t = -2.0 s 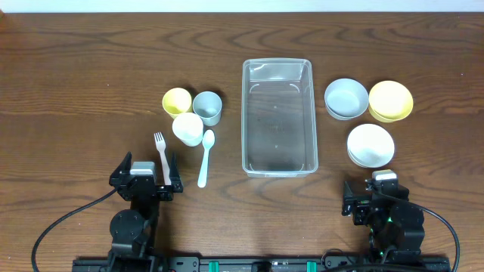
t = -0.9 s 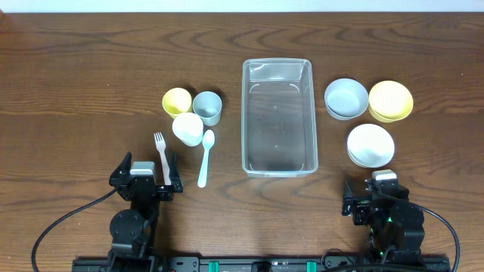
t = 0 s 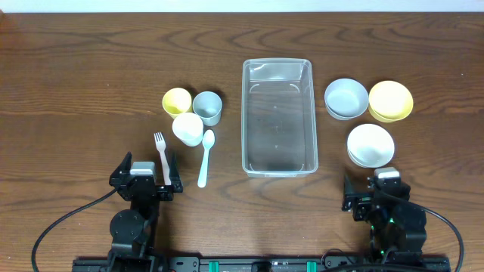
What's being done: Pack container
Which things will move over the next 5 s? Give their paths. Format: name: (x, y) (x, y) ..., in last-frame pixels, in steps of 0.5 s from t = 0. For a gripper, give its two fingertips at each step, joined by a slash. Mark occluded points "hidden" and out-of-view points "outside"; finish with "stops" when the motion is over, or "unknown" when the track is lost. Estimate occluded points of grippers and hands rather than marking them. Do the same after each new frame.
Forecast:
white bowl: (371, 146) (371, 146) (371, 146) (371, 146) (371, 146) (369, 146) (371, 131) (318, 95) (287, 86) (280, 96) (280, 99)
robot's right gripper: (345, 174)/(384, 172) (335, 165)/(368, 161) (353, 135)/(393, 139) (383, 97)/(425, 109) (378, 134)/(408, 147) (378, 150)/(393, 159) (392, 150)/(392, 150) (339, 87)/(339, 87) (297, 88)/(297, 88) (285, 71)/(300, 76) (408, 76)/(430, 93)

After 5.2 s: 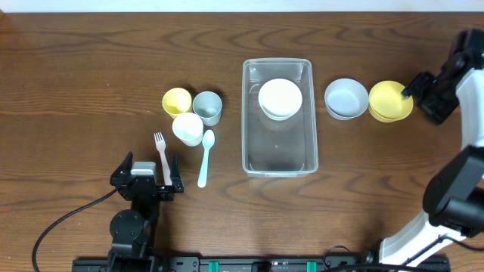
yellow bowl: (390, 101) (389, 106) (387, 101) (341, 83) (280, 78) (278, 96) stops
grey-blue bowl: (346, 99) (345, 99) (340, 98) (337, 98) (337, 98) (337, 98) (337, 98) (337, 98) (337, 98) (337, 100) (322, 89)
robot's right gripper: (404, 99)/(423, 116) (393, 116)/(406, 127) (403, 125)/(403, 125) (359, 61)/(359, 61) (298, 90)/(298, 90) (287, 81)/(304, 85) (371, 76)/(391, 87) (355, 106)/(372, 116) (348, 105)/(363, 113) (348, 114)/(354, 117) (361, 79)/(361, 79)

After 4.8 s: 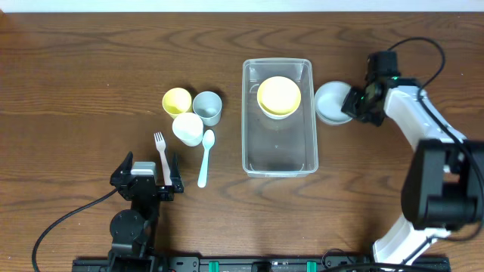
grey-blue bowl: (336, 103) (300, 67) (277, 86) (277, 93) stops
white cup: (188, 129) (188, 129) (188, 129) (188, 129) (188, 129) (188, 129) (188, 129) (188, 129) (198, 128) (215, 126) (231, 124)
robot's left gripper: (133, 152)/(174, 154) (133, 152)/(174, 154) (133, 152)/(174, 154) (133, 152)/(174, 154) (131, 151)/(172, 152) (134, 152)/(174, 153) (126, 145)/(169, 144) (146, 120)/(185, 120) (163, 134)/(187, 132) (174, 134)/(175, 134) (215, 117)/(215, 117)
robot's right gripper: (353, 110)/(353, 110) (317, 74)/(317, 74) (295, 90)/(295, 90) (297, 70)/(321, 76) (411, 90)/(445, 113) (414, 93)/(451, 118) stops

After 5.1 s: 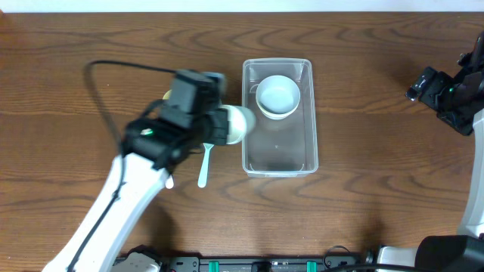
white bowl: (278, 99) (278, 99) (274, 100) (271, 100) stops
yellow bowl: (279, 97) (278, 97) (274, 98) (271, 99) stops
white cup: (234, 124) (260, 128) (260, 128) (255, 127) stops
yellow cup: (178, 104) (178, 104) (178, 104) (178, 104) (178, 104) (177, 103) (184, 96) (245, 103) (254, 123) stops
clear plastic container: (279, 117) (278, 117) (270, 119) (265, 119) stops
robot's left gripper: (225, 118)/(226, 118) (252, 120)/(252, 120) (243, 117)/(254, 122) (230, 86)/(250, 96) (159, 97)/(179, 96) (168, 108)/(171, 108) (161, 93)/(162, 93) (234, 100)/(235, 100) (239, 118)/(243, 119) (222, 105)/(244, 113) (180, 93)/(203, 96)

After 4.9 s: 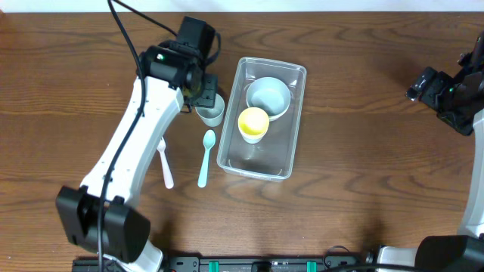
white cup: (253, 127) (253, 127) (253, 127) (253, 127) (253, 127) (253, 127) (253, 127) (253, 127) (258, 128) (262, 129) (266, 130)
yellow cup: (253, 124) (253, 124) (253, 124) (253, 124) (253, 124) (253, 124) (253, 124) (253, 124) (258, 125) (262, 125) (267, 126)
grey-blue cup: (210, 109) (209, 111) (208, 111) (221, 90) (252, 114) (253, 122) (253, 122) (253, 122) (258, 122) (263, 123) (268, 124)
clear plastic container: (262, 119) (262, 119) (262, 119) (262, 119) (262, 119) (262, 119) (262, 119) (262, 119) (266, 120) (270, 120) (275, 120)
robot's left gripper: (183, 92)/(206, 95) (185, 107)/(201, 108) (192, 115)/(193, 115) (215, 85)/(216, 85) (238, 111)/(239, 111) (231, 117)/(245, 122) (220, 105)/(221, 106) (210, 136)/(211, 136) (230, 141)/(230, 141) (212, 141)/(223, 142) (190, 148)/(212, 151)

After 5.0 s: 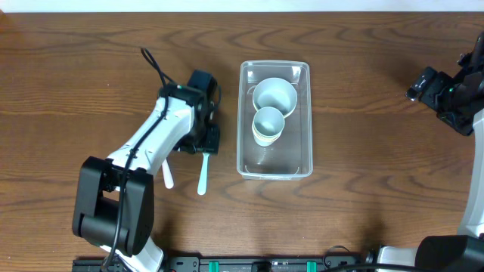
light blue plastic spoon: (205, 165) (205, 165) (203, 165) (200, 168) (226, 120) (275, 128) (291, 132) (287, 143) (281, 143) stops
robot's left gripper: (190, 148)/(212, 151) (191, 164)/(209, 167) (198, 160)/(207, 162) (200, 165)/(202, 165) (222, 109)/(223, 110) (278, 123)/(279, 125) (296, 129)/(298, 129) (292, 125)/(303, 128) (182, 118)/(209, 120) (155, 157)/(179, 152) (163, 166)/(177, 164)

